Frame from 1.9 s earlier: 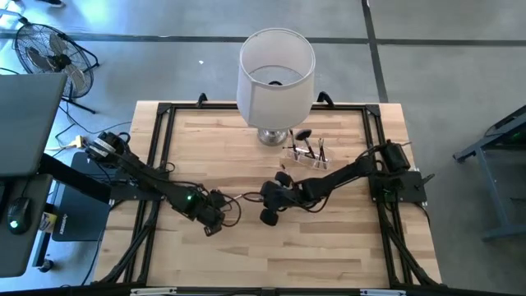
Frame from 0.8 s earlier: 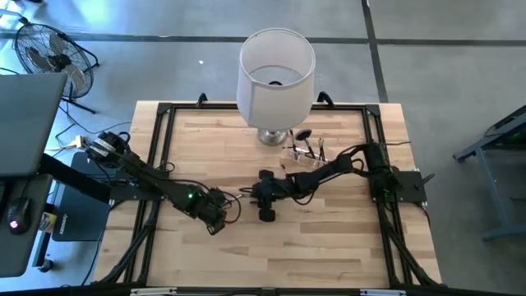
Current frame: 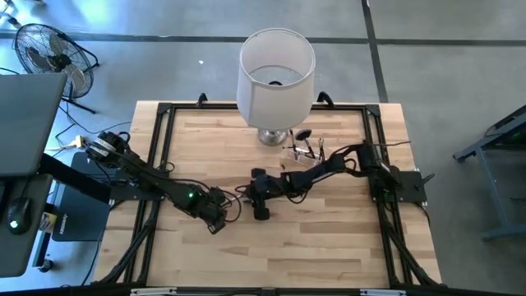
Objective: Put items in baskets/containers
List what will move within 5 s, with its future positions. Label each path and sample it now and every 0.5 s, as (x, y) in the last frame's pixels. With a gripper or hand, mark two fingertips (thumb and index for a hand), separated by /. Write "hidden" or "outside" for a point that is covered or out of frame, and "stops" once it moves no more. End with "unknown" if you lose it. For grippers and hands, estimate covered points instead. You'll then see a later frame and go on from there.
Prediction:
light-handled makeup brush: (230, 201) (231, 201) (232, 200) (232, 200) (232, 200) (233, 198) (234, 194) stops
robot's left gripper: (213, 210)/(216, 214) (212, 211)/(215, 216) (213, 211)/(216, 215) (215, 208)/(219, 212) (210, 202)/(213, 207) (211, 196)/(213, 201) (222, 190)/(224, 196) (225, 196)/(226, 202) (229, 198)/(230, 203) (227, 197)/(228, 203) (226, 201)/(226, 206)

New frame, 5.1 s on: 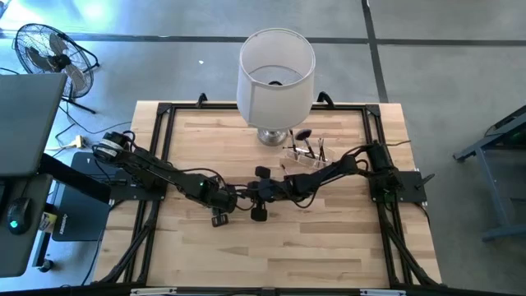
light-handled makeup brush: (237, 192) (238, 193) (238, 194) (238, 194) (235, 195) (247, 197) (274, 191) (289, 171) (288, 148) (290, 138) (300, 133)
robot's left gripper: (225, 202)/(226, 207) (228, 201)/(229, 207) (230, 203)/(231, 206) (230, 205)/(230, 206) (231, 204)/(231, 205) (249, 208)/(249, 209) (281, 192)/(281, 193) (299, 175)/(299, 175) (290, 147)/(291, 147) (290, 135)/(290, 136) (290, 130)/(291, 130)
robot's right gripper: (243, 195)/(243, 195) (244, 196)/(244, 196) (244, 197)/(244, 197) (244, 198)/(244, 197) (268, 193)/(269, 190) (300, 218)/(300, 218) (331, 226)/(331, 226) stops

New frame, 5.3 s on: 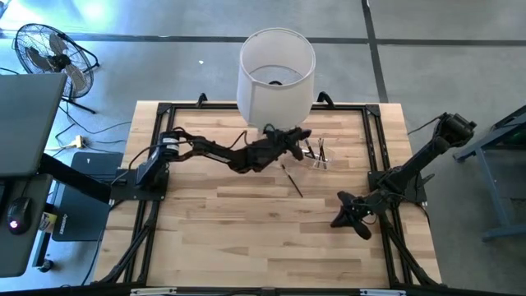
light-handled makeup brush: (307, 131) (306, 135) (303, 142) stops
thin black makeup brush: (292, 181) (292, 181) (292, 181) (292, 181) (292, 181) (292, 181) (292, 181) (292, 181) (292, 181) (289, 187) (283, 201)
robot's left gripper: (300, 128)/(300, 128) (303, 132)/(304, 132) (300, 131)/(304, 134) (308, 142)/(311, 145) (320, 177)/(323, 182) (288, 198)/(288, 198) (253, 201)/(253, 201) (241, 206)/(241, 206) (239, 205)/(239, 205) (239, 204)/(239, 204) (249, 200)/(249, 200)
robot's right gripper: (331, 227)/(331, 227) (332, 229)/(332, 229) (331, 228)/(331, 228) (331, 227)/(331, 227) (329, 224)/(329, 223) (321, 203)/(321, 203) (304, 191)/(304, 191) (300, 195)/(300, 194) (298, 188)/(302, 185) (299, 196)/(302, 193) (295, 213)/(295, 212)

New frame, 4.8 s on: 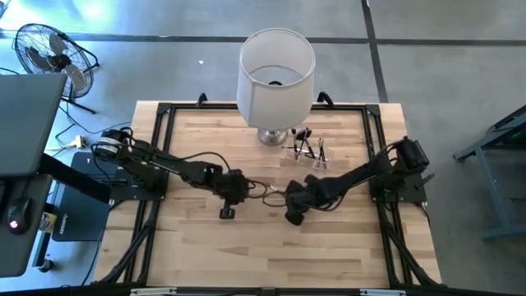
thin black makeup brush: (286, 196) (279, 208) (279, 210) (279, 211) (279, 211) (284, 210) (292, 204) (299, 198) (301, 199) (299, 201) (297, 196)
robot's left gripper: (244, 202)/(244, 202) (255, 203)/(255, 205) (262, 205)/(261, 212) (258, 206)/(257, 211) (255, 209)/(255, 209) (254, 207)/(254, 207) (262, 201)/(262, 201) (272, 204)/(272, 204) (275, 204)/(275, 204) (277, 203)/(278, 205) (264, 191)/(264, 197)
robot's right gripper: (296, 207)/(296, 206) (294, 217)/(294, 217) (292, 220)/(292, 220) (291, 219)/(291, 218) (290, 214)/(290, 211) (290, 211)/(291, 204) (288, 209)/(288, 201) (290, 203)/(290, 195) (293, 201)/(292, 197) (293, 204)/(293, 203) (299, 210)/(299, 209)

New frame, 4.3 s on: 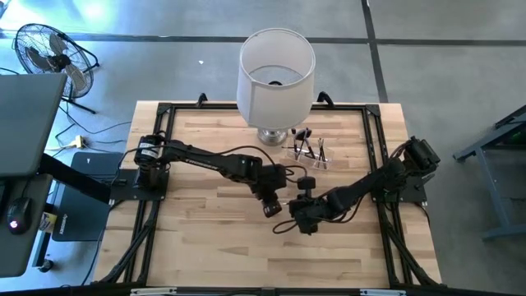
thin black makeup brush: (299, 203) (298, 198) (296, 193) (296, 186) (297, 178) (309, 173) (322, 152) (323, 144) (320, 149) stops
robot's left gripper: (277, 204)/(277, 204) (273, 194)/(274, 200) (246, 185)/(246, 186) (222, 178)/(222, 179) (208, 175)/(208, 175) stops
robot's right gripper: (293, 203)/(293, 202) (296, 207)/(296, 206) (295, 206)/(295, 205) (293, 189)/(293, 189) (294, 181)/(294, 180) (302, 174)/(302, 174) (315, 151)/(315, 151) (315, 143)/(315, 143) (316, 140)/(317, 139) (315, 143)/(315, 142) (307, 165)/(307, 164)

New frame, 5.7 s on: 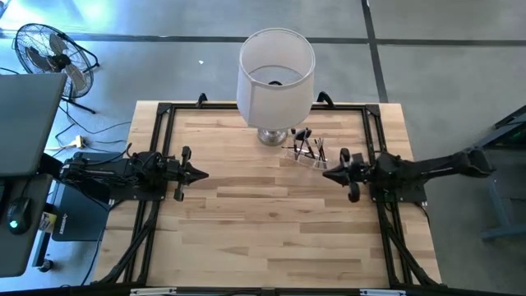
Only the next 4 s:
human hand: outside outside outside outside outside outside (0, 233)/(2, 219) (0, 220)/(7, 209) (1, 219)/(11, 206)

